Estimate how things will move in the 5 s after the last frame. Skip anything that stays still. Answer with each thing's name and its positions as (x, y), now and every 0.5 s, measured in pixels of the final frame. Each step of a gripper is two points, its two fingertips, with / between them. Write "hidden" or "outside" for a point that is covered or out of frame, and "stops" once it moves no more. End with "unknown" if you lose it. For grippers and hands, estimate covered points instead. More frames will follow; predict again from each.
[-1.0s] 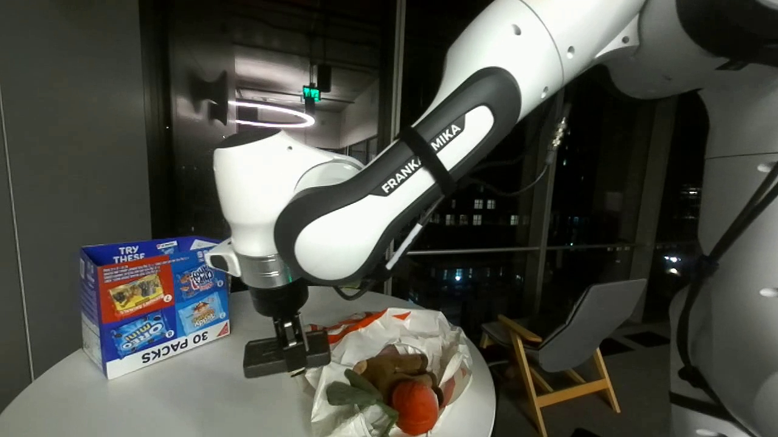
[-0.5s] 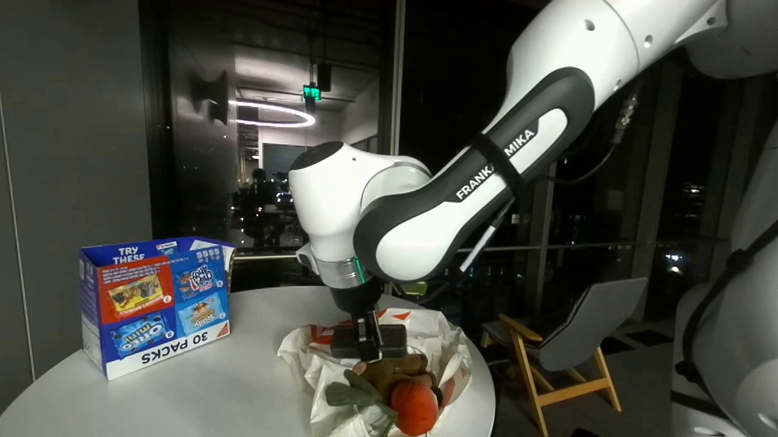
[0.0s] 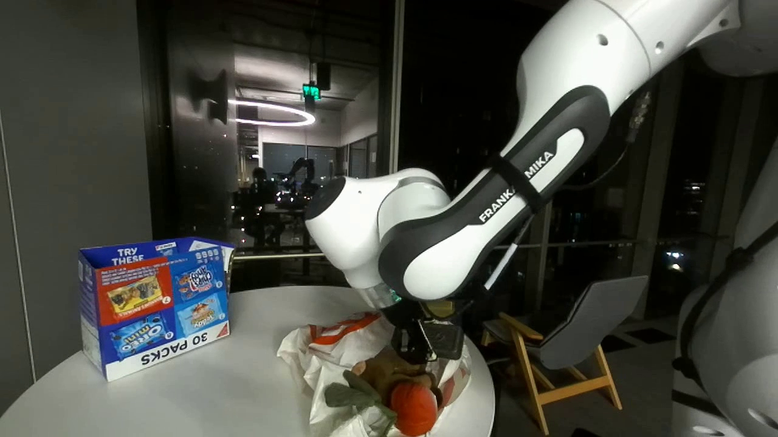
dark rectangular block: (434, 339) (444, 342) (423, 346) (389, 358) (375, 359) (369, 359) stops
white and orange plastic bag: (377, 368) (376, 368) (370, 369) (358, 371) (342, 374) (332, 377) stops
brown and green plush toy: (379, 381) (379, 381) (374, 384) (363, 391) (350, 400) (343, 406) stops
round orange plush fruit: (413, 408) (413, 408) (410, 409) (403, 411) (394, 415) (389, 421) stops
gripper: (431, 327)/(429, 355) (457, 328)/(455, 357) (424, 331)/(419, 359) (391, 350)/(382, 376) (383, 349)/(371, 382) (371, 345)/(359, 387) (373, 334)/(362, 376) (385, 334)/(376, 377) (430, 332)/(433, 374) (437, 351)/(458, 390) (418, 365)/(449, 399)

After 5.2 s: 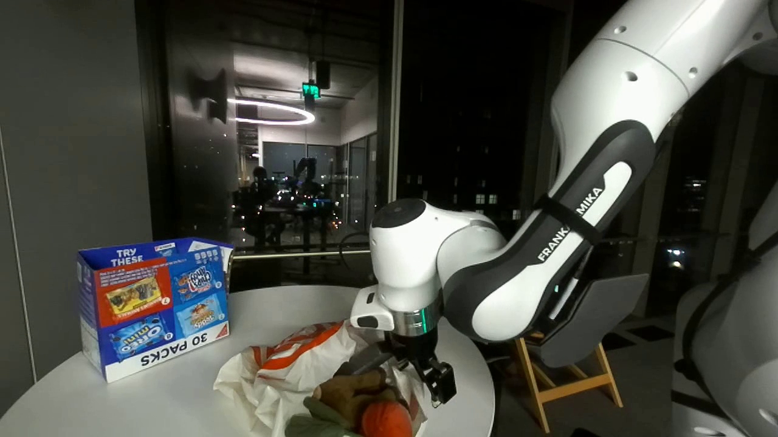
dark rectangular block: (367, 359) (368, 363) (384, 371) (385, 369) (384, 362) (387, 366) stops
white and orange plastic bag: (328, 379) (327, 380) (340, 383) (340, 382) stops
brown and green plush toy: (342, 407) (340, 408) (357, 410) (357, 406) (350, 399) (354, 401) (361, 407) (361, 407) (360, 407) (357, 406) (353, 405)
gripper: (403, 366)/(436, 399) (383, 395)/(422, 422) (412, 410)/(440, 428) (421, 408)/(431, 417) (410, 384)/(417, 392) (417, 374)/(434, 394) (432, 365)/(465, 399) (427, 391)/(465, 420) (429, 412)/(444, 425) (432, 423)/(434, 426) (417, 395)/(420, 398)

